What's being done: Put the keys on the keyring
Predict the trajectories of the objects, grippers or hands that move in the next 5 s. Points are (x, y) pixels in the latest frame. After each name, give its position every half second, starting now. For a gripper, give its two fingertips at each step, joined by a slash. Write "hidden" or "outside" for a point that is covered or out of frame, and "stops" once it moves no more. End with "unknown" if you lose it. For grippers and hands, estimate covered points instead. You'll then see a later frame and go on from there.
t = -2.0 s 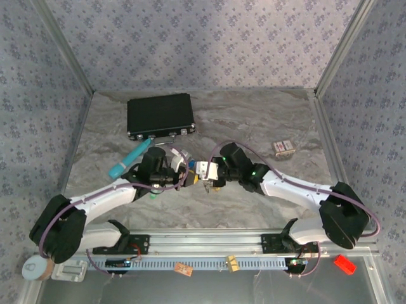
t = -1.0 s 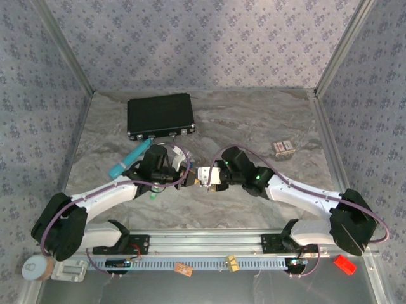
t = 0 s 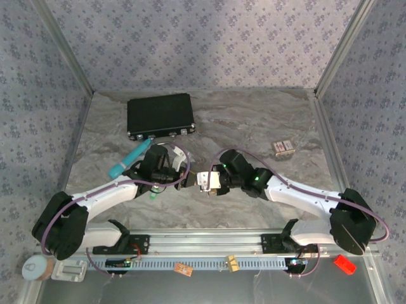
key with blue tag: (191, 165) (202, 160) (198, 169) stops
robot's right gripper: (204, 180)/(204, 180) (206, 185)/(206, 177) (208, 172)/(209, 168) (205, 178)/(206, 174) (204, 179)/(205, 175) (203, 180)/(203, 180) (209, 175)/(210, 171) (203, 177)/(204, 173) (202, 178)/(202, 175) stops

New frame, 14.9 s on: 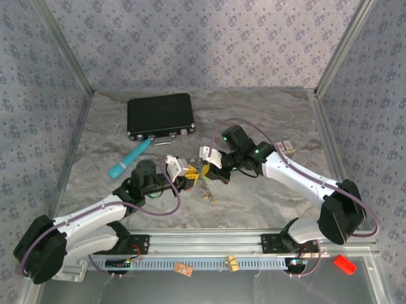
robot's right gripper: (203, 175)/(203, 175) (202, 176)/(202, 176) (205, 180)/(205, 173) (203, 176)/(204, 169) (203, 172)/(203, 171) (202, 175)/(202, 173) (211, 166)/(212, 161) (206, 173)/(207, 169) (202, 176)/(202, 172) (201, 176)/(202, 171) (201, 175)/(201, 175)

